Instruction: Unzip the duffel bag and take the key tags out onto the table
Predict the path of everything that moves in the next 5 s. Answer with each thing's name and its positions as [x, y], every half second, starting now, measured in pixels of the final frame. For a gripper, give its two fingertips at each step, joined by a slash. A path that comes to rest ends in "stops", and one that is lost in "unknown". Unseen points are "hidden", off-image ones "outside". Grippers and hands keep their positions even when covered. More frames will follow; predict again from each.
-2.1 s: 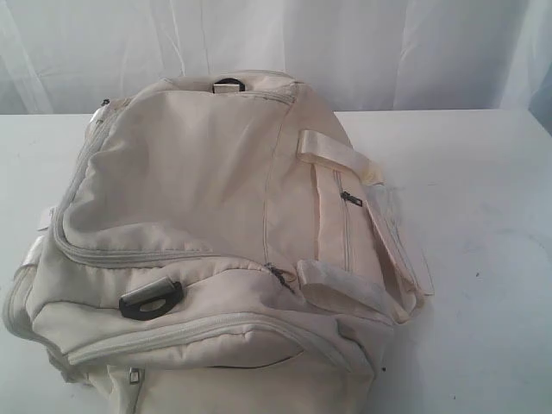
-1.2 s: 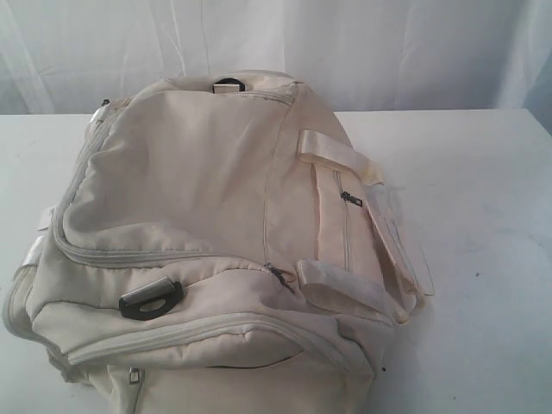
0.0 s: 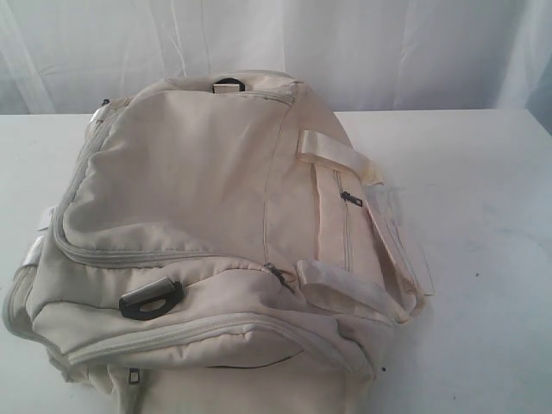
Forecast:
beige duffel bag: [216, 250] [216, 250] [216, 250] [216, 250] [216, 250] [216, 249] [219, 247] [226, 243] [221, 254] [208, 274] [205, 278]
robot's left gripper: outside outside outside [36, 80]/[77, 73] [117, 88]/[156, 100] [158, 115]/[169, 121] [144, 97]/[150, 99] [88, 95]/[92, 95] [54, 131]/[59, 131] [47, 168]/[62, 169] outside/[21, 89]
robot's right gripper: outside [415, 141]/[415, 141] [316, 235]/[321, 231] [171, 341]/[208, 247] [159, 318]/[196, 238] [170, 309]/[189, 261] [225, 276]/[225, 275] [362, 68]/[364, 68] [374, 134]/[422, 125] [359, 154]/[424, 156] [343, 180]/[403, 183]

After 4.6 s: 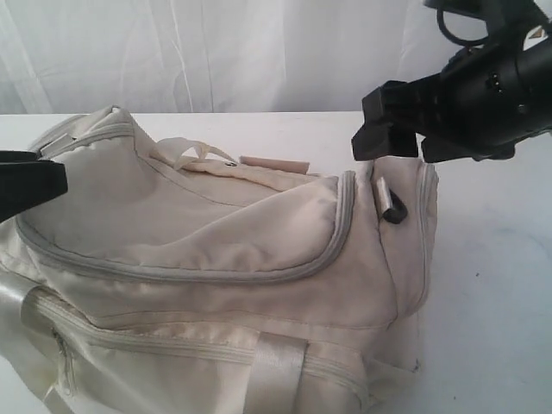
beige duffel bag: [205, 278] [205, 278] [205, 278] [200, 274] [187, 268] [186, 275] [186, 276] [186, 276] [189, 279] [202, 275] [210, 269]
robot's left gripper: [43, 172]/[71, 176] outside/[17, 89] [94, 102]/[138, 117] [97, 107]/[103, 108] [35, 100]/[40, 98] [47, 132]/[52, 130] [23, 82]/[60, 71] [4, 92]/[45, 74] [43, 154]/[60, 145] [34, 107]/[52, 103] [12, 80]/[32, 77]
robot's right gripper: [355, 151]/[419, 154] [341, 186]/[401, 188] [350, 200]/[379, 202] [379, 178]/[381, 178] [447, 132]/[447, 132] [381, 102]/[426, 110] [357, 127]/[410, 142] [349, 140]/[394, 157] [373, 153]/[377, 154] [442, 162]/[446, 162] [450, 184]/[454, 185]

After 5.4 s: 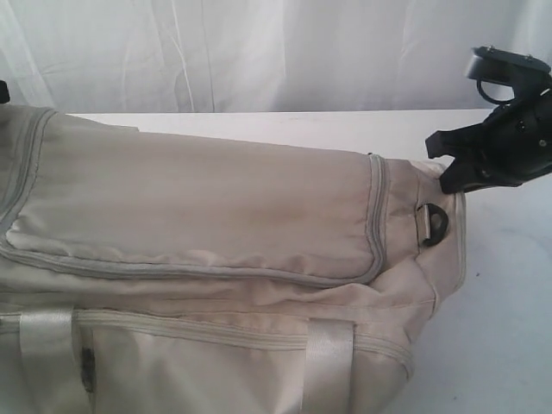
beige duffel bag: [210, 266] [208, 268] [207, 274] [207, 278] stops
robot's left gripper: outside/[7, 88] outside/[5, 94] [48, 61]/[78, 45] [170, 124]/[206, 118] [199, 171]/[231, 169] [227, 159]/[251, 157] [275, 171]/[309, 175] [283, 206]/[315, 215] [282, 214]/[313, 228] stops
robot's right gripper: [449, 190]/[453, 190] [423, 152]/[466, 161] [360, 120]/[391, 120] [362, 201]/[373, 197] [358, 165]/[369, 162] [325, 199]/[340, 195] [357, 236]/[370, 232] [339, 137]/[373, 124] [299, 166]/[325, 146] [299, 182]/[320, 166] [307, 183]/[312, 179]

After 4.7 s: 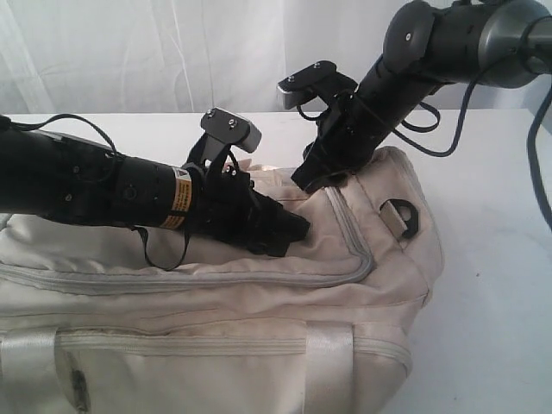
robot's left gripper: [282, 215]/[313, 229] [281, 215]/[312, 228] [276, 208]/[308, 218] [268, 180]/[300, 189] [255, 123]/[292, 132] [285, 134]/[319, 145] [307, 150]/[338, 162] [305, 137]/[337, 147] [311, 197]/[347, 193] [341, 198]/[363, 248] [360, 185]/[384, 237]
robot's right gripper: [303, 189]/[318, 177] [304, 172]/[310, 167] [314, 158]/[320, 153] [326, 170]/[332, 165] [339, 155]/[344, 150] [364, 200]/[365, 200] [374, 233]/[375, 232] [395, 260]/[395, 259] [391, 227]/[392, 226] [390, 207]/[391, 206] [390, 207]/[391, 206]

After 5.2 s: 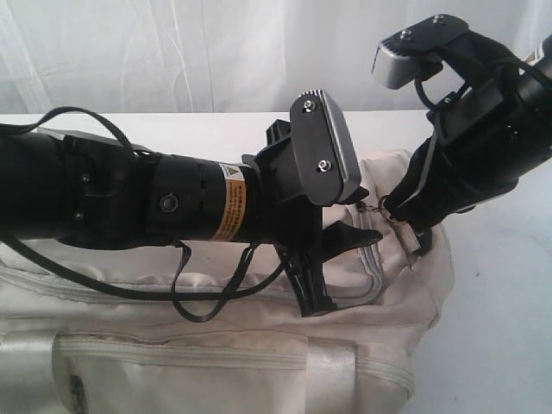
robot's left gripper: [362, 194]/[382, 240] [373, 189]/[393, 231] [378, 200]/[389, 222] [381, 204]/[384, 210] [375, 210]/[379, 217] [374, 215]/[378, 221] [376, 218]/[379, 224] [409, 268]/[412, 275] [402, 260]/[407, 266] [416, 292]/[420, 297] [414, 287]/[418, 294]
robot's right gripper: [391, 209]/[392, 208] [391, 211]/[392, 210] [392, 209]/[393, 208] [391, 206]/[392, 206] [374, 142]/[414, 116] [373, 170]/[409, 144] [380, 173]/[384, 169] [372, 132]/[376, 129] [396, 134]/[400, 132] [396, 128]/[430, 110] [358, 188]/[391, 183]

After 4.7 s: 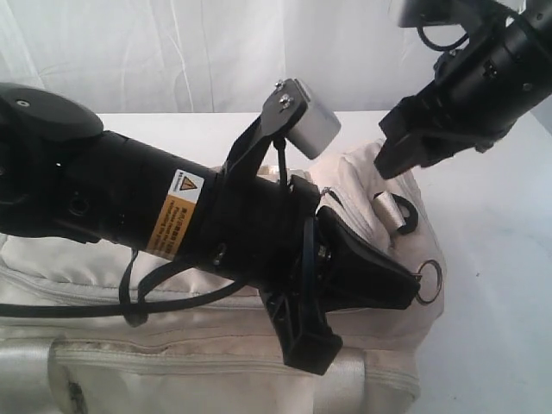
robot's left gripper: [415, 291]/[420, 297] [410, 275]/[413, 283] [388, 252]/[390, 261] [298, 250]/[301, 257] [230, 255]/[234, 261] [164, 277]/[168, 282] [119, 252]/[123, 255] [131, 334]/[159, 381] [181, 352]/[209, 400] [204, 332]/[231, 377] [228, 335]/[236, 347]
robot's right gripper: [377, 169]/[412, 158] [339, 207]/[371, 200] [376, 228]/[379, 227] [384, 222]/[388, 220] [378, 222]/[382, 220] [384, 222]/[387, 220] [399, 216]/[402, 214] [343, 205]/[378, 174] [295, 304]/[285, 226] [285, 346]/[273, 267] [278, 339]/[269, 261]

